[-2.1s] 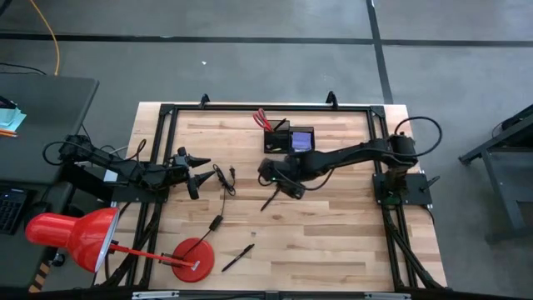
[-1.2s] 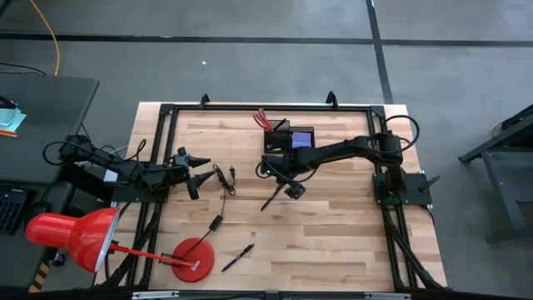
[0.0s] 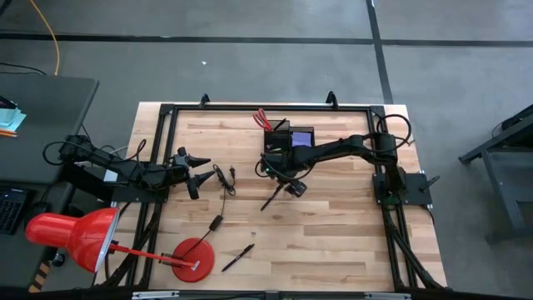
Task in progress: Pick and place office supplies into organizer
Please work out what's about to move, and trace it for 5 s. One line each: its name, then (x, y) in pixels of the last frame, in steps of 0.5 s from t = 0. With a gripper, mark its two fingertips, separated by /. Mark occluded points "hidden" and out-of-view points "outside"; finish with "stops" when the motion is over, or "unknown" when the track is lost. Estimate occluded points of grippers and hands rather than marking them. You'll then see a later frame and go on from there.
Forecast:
robot's right gripper: (273, 179)/(284, 188) (275, 181)/(283, 187) (279, 184)/(280, 185) (280, 183)/(280, 183) (279, 181)/(279, 181) (278, 181)/(278, 181) (276, 186)/(277, 186) (269, 204)/(269, 204) (271, 208)/(271, 208) (270, 196)/(270, 196) (268, 185)/(268, 185)

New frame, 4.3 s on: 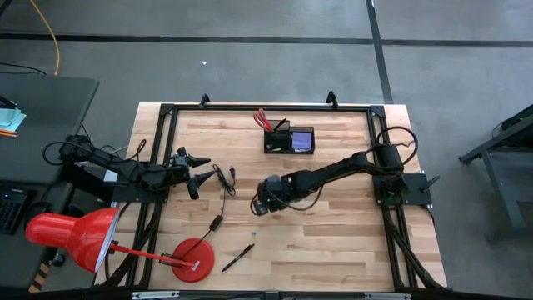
robot's right gripper: (268, 208)/(268, 208) (270, 189)/(270, 189) (267, 182)/(267, 182) (263, 179)/(263, 179) (263, 181)/(263, 181) (266, 180)/(266, 180) (267, 183)/(267, 183) (266, 178)/(266, 178) (274, 183)/(274, 183) (273, 183)/(273, 183) (268, 188)/(268, 188)

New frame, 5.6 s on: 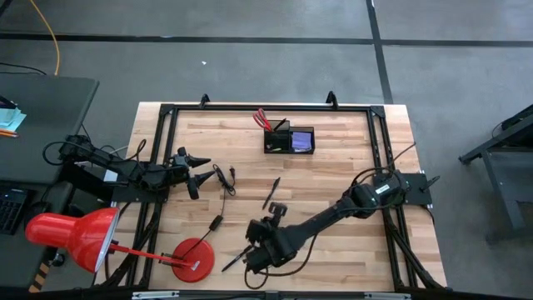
robot's left gripper: (211, 160)/(215, 171) (211, 160)/(215, 171) (211, 160)/(215, 171) (211, 160)/(215, 171) (211, 160)/(215, 171) (211, 160)/(215, 171) (211, 160)/(215, 171) (211, 160)/(215, 171) (210, 158)/(214, 168) (214, 159)/(217, 169) (234, 167)/(241, 178)
robot's right gripper: (262, 220)/(262, 220) (258, 233)/(258, 233) (269, 225)/(269, 225) (295, 204)/(295, 204) (292, 187)/(292, 187) (288, 186)/(288, 186) (300, 173)/(300, 173) (317, 166)/(317, 166) (321, 165)/(321, 165) (320, 169)/(320, 169) (320, 170)/(320, 170)

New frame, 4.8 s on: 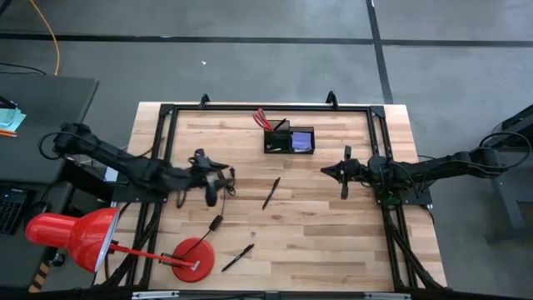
robot's left gripper: (229, 166)/(234, 178) (243, 175)/(250, 183) (256, 178)/(264, 185) (265, 182)/(274, 189) (266, 186)/(275, 194) (271, 176)/(280, 183) (271, 177)/(280, 184) (270, 178)/(279, 185) (273, 179)/(278, 183) (278, 184)/(279, 184) (281, 182)/(281, 182)

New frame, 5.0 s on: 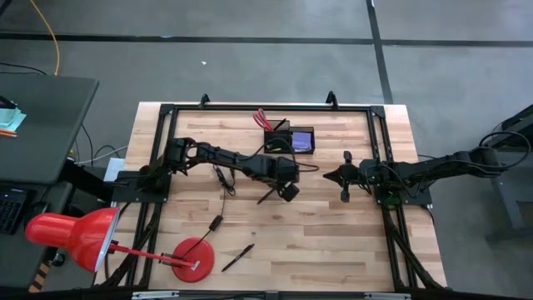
black pen: (270, 193) (269, 187) (269, 182) hidden hidden (276, 127) (274, 120) (274, 113) (277, 114) (277, 116) (277, 118)
robot's left gripper: (281, 182)/(281, 182) (279, 178)/(279, 178) (281, 173)/(281, 173) (291, 148)/(291, 148) (301, 126)/(301, 126) (298, 107)/(298, 107) (298, 102)/(298, 102) (280, 99)/(280, 99) (282, 105)/(282, 105) (284, 108)/(284, 108) (282, 111)/(282, 111)

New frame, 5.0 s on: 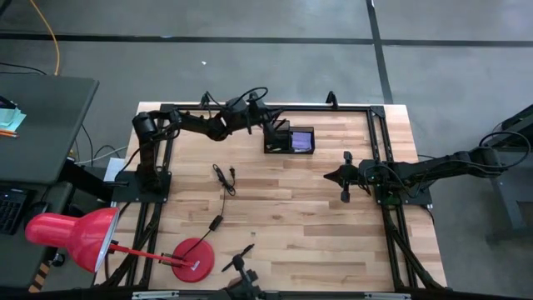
robot's left gripper: (282, 111)/(282, 111) (282, 113)/(282, 113) (281, 112)/(283, 115) (281, 110)/(284, 117) (278, 124)/(279, 129) (275, 167)/(275, 173) (259, 200)/(258, 207) (252, 218)/(250, 226) (251, 220)/(250, 228) (251, 227)/(250, 235) (252, 228)/(251, 236)

